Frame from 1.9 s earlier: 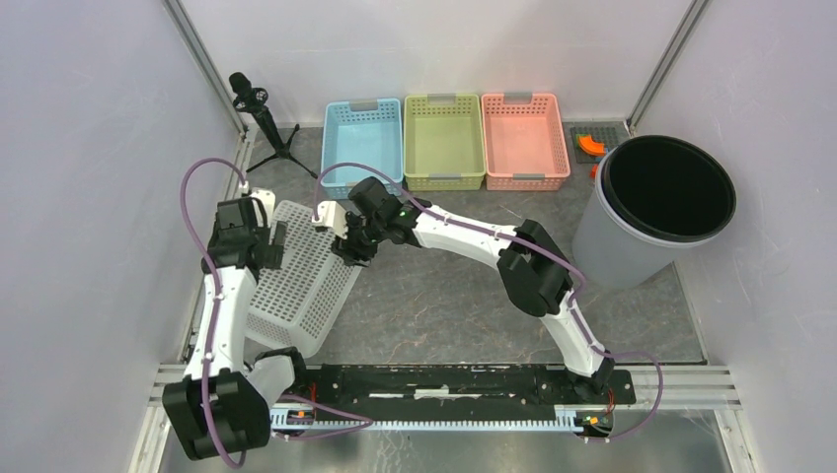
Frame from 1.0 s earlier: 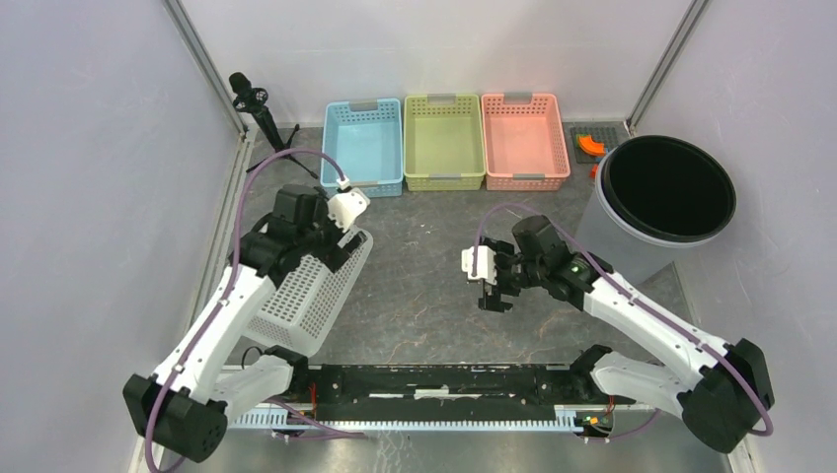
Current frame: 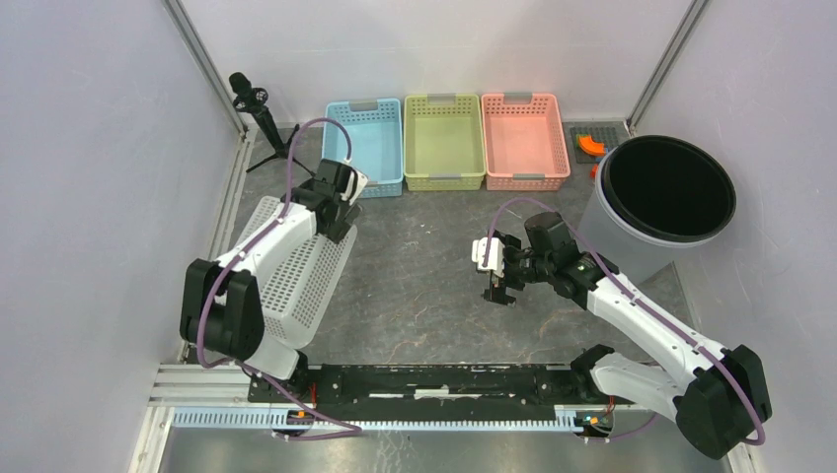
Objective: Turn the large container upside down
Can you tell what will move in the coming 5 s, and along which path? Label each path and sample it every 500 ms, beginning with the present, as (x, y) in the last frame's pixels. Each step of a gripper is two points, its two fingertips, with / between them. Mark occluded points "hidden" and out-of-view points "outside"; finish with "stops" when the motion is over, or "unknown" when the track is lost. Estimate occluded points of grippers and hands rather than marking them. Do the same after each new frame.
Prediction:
large white perforated basket: (290, 270) (289, 270) (288, 269) (288, 259) (284, 251) (284, 250) (284, 250) (284, 250) (284, 250) (280, 257) (279, 261)
robot's left gripper: (305, 216)/(332, 233) (312, 203)/(343, 219) (306, 216)/(336, 231) (313, 215)/(327, 222) (311, 205)/(318, 207) (310, 204)/(327, 209) (261, 209)/(287, 215) (239, 247)/(254, 249) (238, 264)/(249, 264) (239, 274)/(248, 274) (242, 278)/(251, 278)

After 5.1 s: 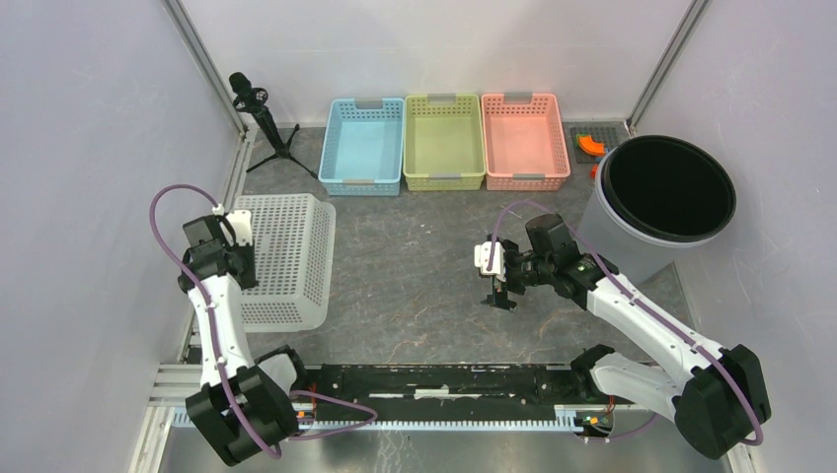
robot's left gripper: (242, 279)/(252, 279) (213, 248)/(256, 247) (259, 249)/(300, 265) (289, 257)/(325, 280) stops
robot's right gripper: (481, 301)/(481, 262) (481, 301)/(481, 261) (482, 298)/(483, 258) (483, 286)/(489, 247) (490, 260)/(507, 225) (501, 205)/(521, 172) (506, 187)/(517, 152) (528, 194)/(535, 161) (524, 199)/(526, 173) (526, 192)/(527, 185) (529, 188)/(529, 183)

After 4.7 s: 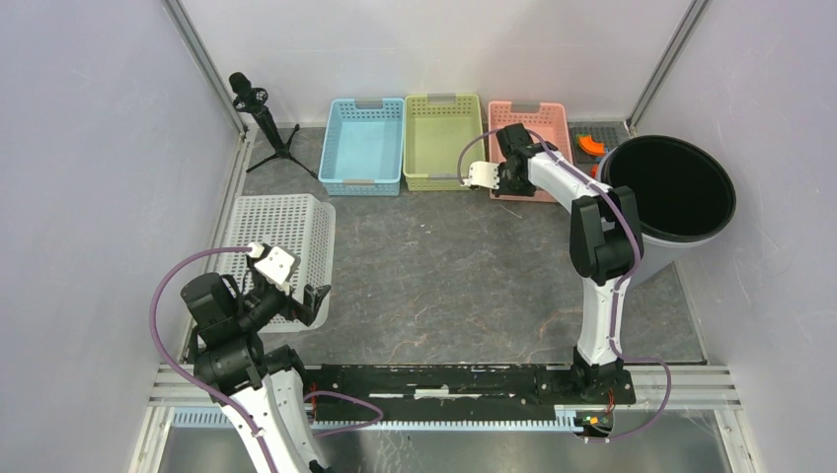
pink basket: (530, 152) (527, 135) (521, 100) (468, 126) (455, 202) (450, 241) (442, 259) (449, 249) stops
robot's right gripper: (527, 192)/(528, 187) (527, 178)/(527, 173) (521, 157)/(522, 151) (484, 193)/(485, 186) (465, 253)/(464, 248) (460, 282)/(459, 277) (464, 314)/(461, 309) (458, 306)/(457, 301) (463, 297)/(463, 285) (473, 295)/(473, 273) (485, 310)/(481, 286)

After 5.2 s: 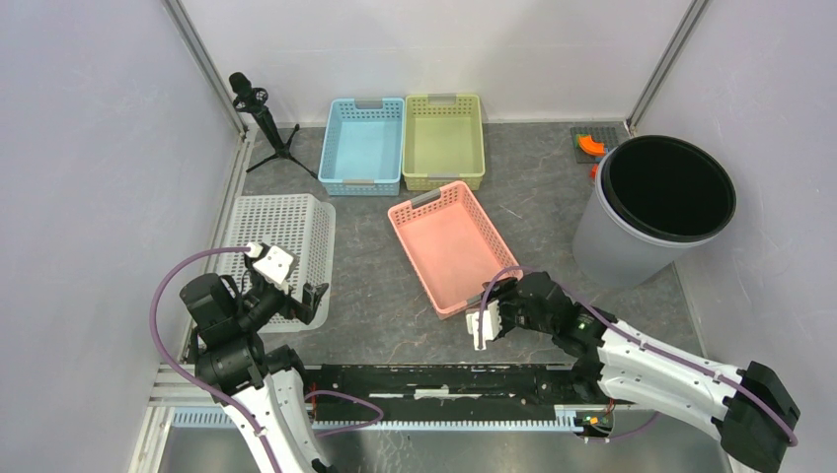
pink basket: (454, 248) (454, 248) (454, 247) (455, 246) (449, 251) (438, 256) (428, 260) (422, 252) (422, 235) (418, 239) (415, 243)
robot's right gripper: (485, 306)/(482, 285) (482, 298)/(481, 283) (482, 295)/(481, 284) (479, 293)/(479, 287) (468, 294)/(467, 287) (463, 287)/(462, 279) (460, 264)/(460, 257) (468, 240)/(469, 236) (477, 230)/(478, 228) (475, 233)/(477, 232) (473, 244)/(475, 243)

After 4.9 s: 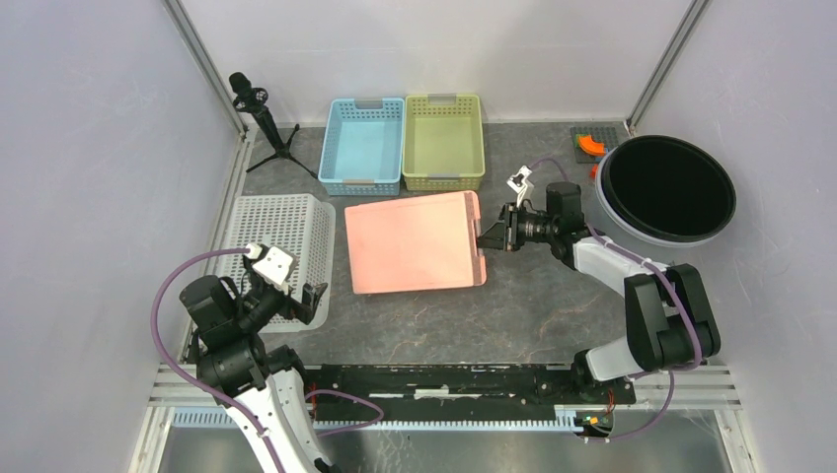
pink basket: (415, 243) (415, 244) (416, 247) (408, 255) (408, 256) (408, 256) (412, 256) (431, 255) (450, 253) stops
robot's left gripper: (289, 259)/(325, 282) (288, 259)/(325, 282) (288, 259)/(325, 282) (288, 259)/(325, 282) (289, 260)/(325, 283) (289, 260)/(326, 283) (290, 259)/(326, 281) (283, 239)/(316, 262) (280, 231)/(313, 253) (285, 242)/(319, 262) (281, 243)/(315, 261)
robot's right gripper: (473, 243)/(475, 242) (472, 247)/(475, 246) (473, 254)/(478, 252) (479, 258)/(487, 255) (480, 245)/(492, 230) (428, 278)/(431, 245) (433, 288)/(433, 273) (462, 279)/(462, 269) (509, 274)/(510, 260) (455, 272)/(453, 239) (392, 277)/(398, 247)

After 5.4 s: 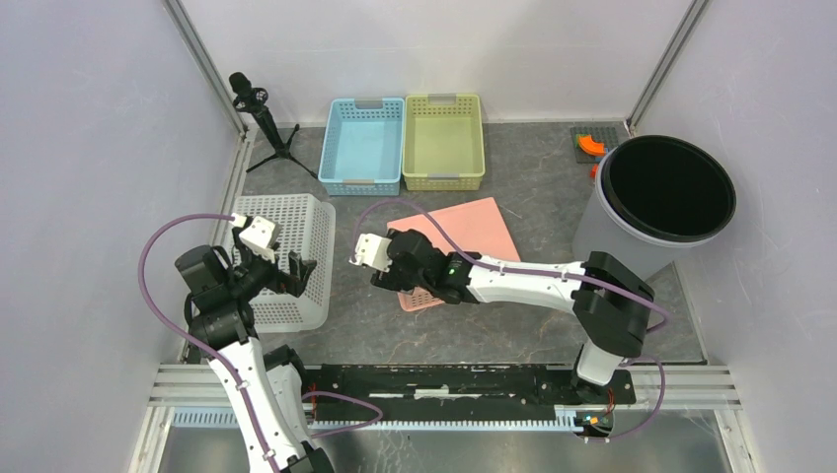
pink basket: (455, 253) (476, 243) (490, 244) (510, 239) (523, 230) (524, 217) (526, 204) (527, 192) (527, 192) (529, 186) (531, 180)
robot's right gripper: (396, 272)/(406, 244) (419, 268)/(430, 245) (451, 285)/(456, 262) (487, 287)/(488, 264) (522, 281)/(515, 256) (543, 270)/(530, 248) (550, 256)/(535, 237) (559, 236)/(544, 213) (539, 217)/(529, 182) (522, 255)/(517, 219) (530, 231)/(532, 196)

